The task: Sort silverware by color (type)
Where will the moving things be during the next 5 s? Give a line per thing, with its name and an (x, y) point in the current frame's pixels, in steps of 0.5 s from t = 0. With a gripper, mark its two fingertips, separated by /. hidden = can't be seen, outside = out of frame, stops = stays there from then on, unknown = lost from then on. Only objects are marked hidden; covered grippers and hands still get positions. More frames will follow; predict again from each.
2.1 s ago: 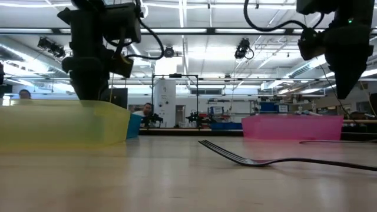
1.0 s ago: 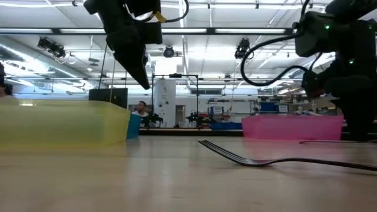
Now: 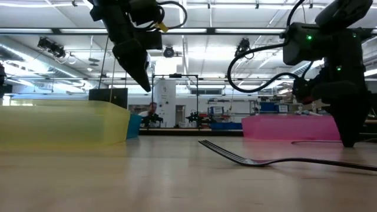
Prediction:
silver metal fork: (339, 141) (298, 112) (257, 82) (245, 66) (238, 58) (235, 55) (235, 56) (234, 57) (234, 58) (210, 65) (166, 71)
robot's left gripper: (149, 91)/(148, 90) (163, 83)/(163, 82) (183, 65)/(184, 64) (198, 68)/(202, 65) (218, 40)/(223, 32) (222, 43)/(227, 34) (234, 43)/(240, 36) (237, 44)/(240, 42) (237, 44)/(237, 44) (227, 51)/(227, 51) (172, 67)/(172, 67)
robot's right gripper: (349, 148)/(350, 148) (306, 131)/(307, 132) (262, 90)/(262, 90) (243, 68)/(243, 68) (234, 59)/(234, 60) (233, 56)/(233, 56) (232, 59)/(232, 59) (232, 59)/(232, 59) (231, 58)/(232, 59) (231, 57)/(234, 60) (234, 64)/(237, 64)

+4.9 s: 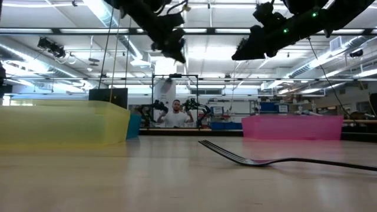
silver metal fork: (173, 69) (140, 78) (114, 89) (105, 100) (104, 107) hidden hidden hidden hidden hidden hidden
robot's left gripper: (183, 62)/(183, 62) (139, 86)/(139, 86) (119, 97)/(119, 97) (110, 107)/(110, 107) (109, 113)/(109, 113) (106, 120)/(106, 120) (111, 116)/(112, 117) (127, 106)/(129, 108) (129, 106)/(131, 107) stops
robot's right gripper: (233, 60)/(236, 60) (244, 78)/(248, 76) (252, 82)/(256, 79) (256, 78)/(260, 75) (259, 76)/(263, 73) (258, 76)/(263, 74) (258, 77)/(263, 76) (264, 99)/(269, 99) (264, 111)/(269, 112) (275, 121)/(280, 122) (280, 126)/(285, 126)

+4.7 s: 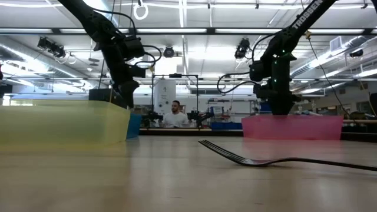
robot's right gripper: (277, 122)/(281, 122) (281, 130)/(285, 129) (281, 133)/(285, 132) (282, 134)/(282, 134) (277, 129)/(277, 129) (282, 130)/(282, 130) (282, 133)/(284, 133) (283, 133)/(283, 132) (281, 130)/(281, 130) (279, 126)/(279, 126) (272, 126)/(274, 126)

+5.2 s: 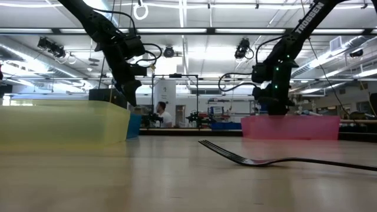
dark metal fork: hidden hidden hidden hidden hidden (267, 111) (250, 100) (226, 88) (216, 79) (217, 73) (222, 137)
robot's left gripper: (132, 104)/(134, 105) (132, 104)/(134, 105) (132, 104)/(134, 105) (132, 104)/(134, 105) (132, 104)/(134, 105) (138, 104)/(141, 104) (159, 94)/(163, 93) (182, 76)/(186, 73) (195, 60)/(199, 56) (196, 51)/(201, 48) (195, 63)/(196, 63)
robot's right gripper: (272, 126)/(275, 126) (278, 137)/(282, 136) (276, 132)/(279, 132) (278, 135)/(278, 135) (275, 128)/(275, 128) (263, 108)/(264, 108) (246, 97)/(246, 97) (219, 83)/(219, 84) (206, 72)/(207, 72) (204, 61)/(204, 61) (207, 64)/(207, 64)

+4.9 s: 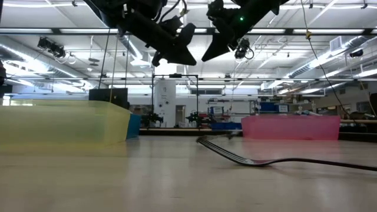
dark metal fork: (219, 136) (231, 141) (231, 141) (231, 141) (231, 141) (233, 141) (236, 124) (235, 98) (234, 71) (233, 45) (233, 42)
robot's left gripper: (195, 63)/(196, 63) (195, 63)/(198, 62) (191, 73)/(194, 73) (193, 71)/(195, 71) (191, 73)/(194, 73) (186, 79)/(189, 79) (185, 80)/(187, 81) (183, 83)/(185, 83) (195, 68)/(199, 66) (200, 54)/(205, 50) (205, 34)/(209, 27)
robot's right gripper: (204, 61)/(204, 61) (216, 71)/(216, 71) (231, 94)/(229, 96) (232, 118)/(229, 118) (241, 147)/(237, 146) (238, 148)/(238, 148) (233, 126)/(233, 126) (234, 96)/(234, 96) (237, 63)/(237, 63) (231, 46)/(232, 46) (229, 42)/(229, 42)

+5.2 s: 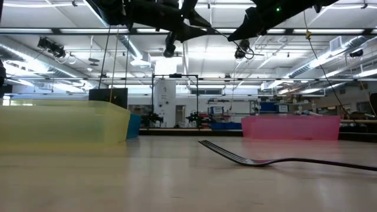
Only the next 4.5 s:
dark metal fork: (233, 41) (230, 42) (230, 43) (229, 50) (199, 54) (142, 57) (84, 69) (48, 92) (51, 100) hidden
robot's left gripper: (206, 32)/(210, 25) (204, 29)/(208, 23) (207, 27)/(207, 27) (210, 25)/(210, 25) (198, 26)/(198, 26) (146, 37)/(146, 37) (94, 43)/(94, 43) (75, 79)/(75, 79) (85, 90)/(85, 90) (98, 88)/(97, 85)
robot's right gripper: (229, 41)/(229, 41) (225, 41)/(225, 41) (224, 39)/(224, 40) (223, 36)/(223, 36) (226, 33)/(228, 33) (228, 40)/(230, 40) (229, 43)/(232, 43) (229, 43)/(232, 43) (231, 47)/(233, 47) (231, 50)/(233, 51)

